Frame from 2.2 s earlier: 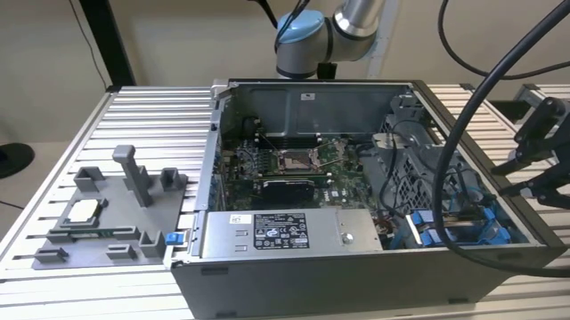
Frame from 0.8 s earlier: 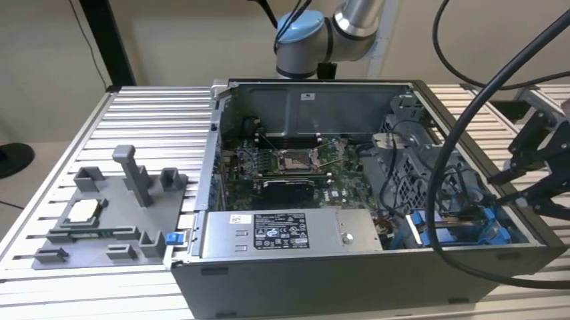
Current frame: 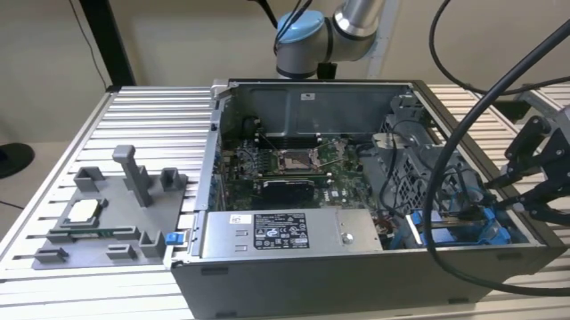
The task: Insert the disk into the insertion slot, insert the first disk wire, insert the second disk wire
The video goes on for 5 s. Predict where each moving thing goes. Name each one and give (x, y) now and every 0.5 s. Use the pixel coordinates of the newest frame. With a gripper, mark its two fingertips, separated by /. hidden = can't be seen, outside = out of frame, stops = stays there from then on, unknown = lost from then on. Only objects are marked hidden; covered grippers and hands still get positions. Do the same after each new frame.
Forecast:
gripper: (491, 163)/(514, 225) (490, 164)/(513, 226) (489, 164)/(512, 226) (488, 165)/(511, 226) (488, 165)/(511, 226) (488, 165)/(510, 226) (488, 165)/(510, 226) (490, 197)/(490, 197) (491, 196)/(491, 196) (494, 191)/(494, 191) (491, 187)/(491, 187)

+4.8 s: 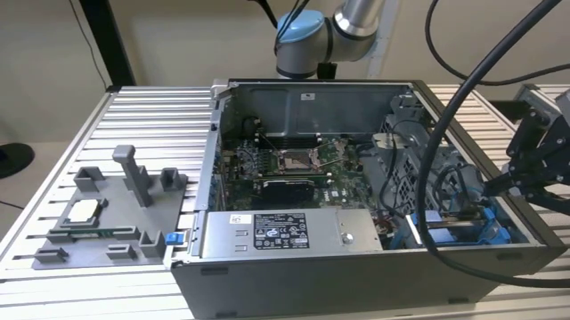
black disk cable with blue connector: (472, 184) (468, 182) (463, 180) (456, 179) (448, 178) (441, 178) (443, 179) (457, 184) (466, 188) stops
gripper: (492, 189)/(492, 189) (488, 185)/(488, 185) (480, 183)/(480, 183) (472, 182)/(472, 182) (463, 181)/(463, 181) (454, 181)/(454, 181) (453, 182)/(453, 182) (462, 181)/(462, 181) (475, 146)/(499, 211) (487, 147)/(513, 212) (490, 149)/(517, 214)

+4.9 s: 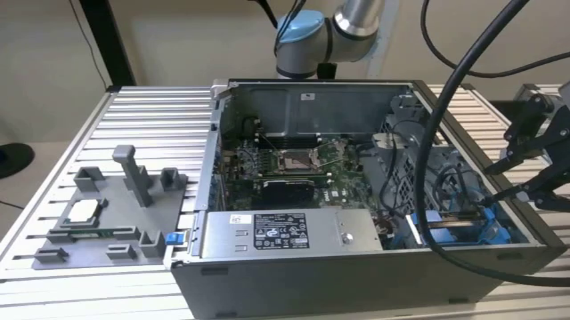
gripper: (490, 149)/(517, 213) (491, 152)/(519, 216) (492, 154)/(521, 218) (493, 157)/(523, 220) (493, 162)/(523, 225) (493, 164)/(523, 227) (490, 164)/(518, 228) (490, 164)/(517, 228) stops

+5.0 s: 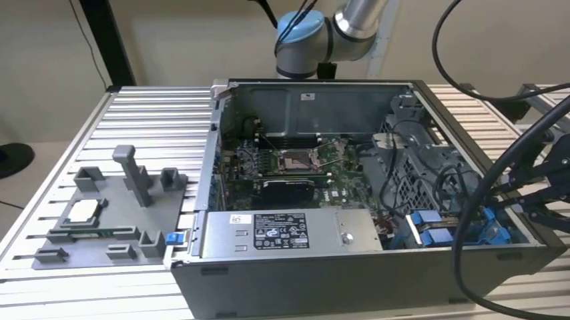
black disk cable with blue connector: (469, 190) (469, 189) (469, 189) (469, 188) (465, 186) (459, 185) (454, 183) (448, 182) (447, 186) (448, 193) (449, 194)
gripper: (489, 165)/(513, 228) (489, 164)/(512, 227) (490, 194)/(490, 194) (489, 193)/(489, 193) (493, 188)/(493, 188) (492, 183)/(492, 183) (481, 183)/(481, 183) (463, 184)/(463, 184) (459, 195)/(459, 195) (465, 204)/(465, 204) (461, 202)/(461, 202)

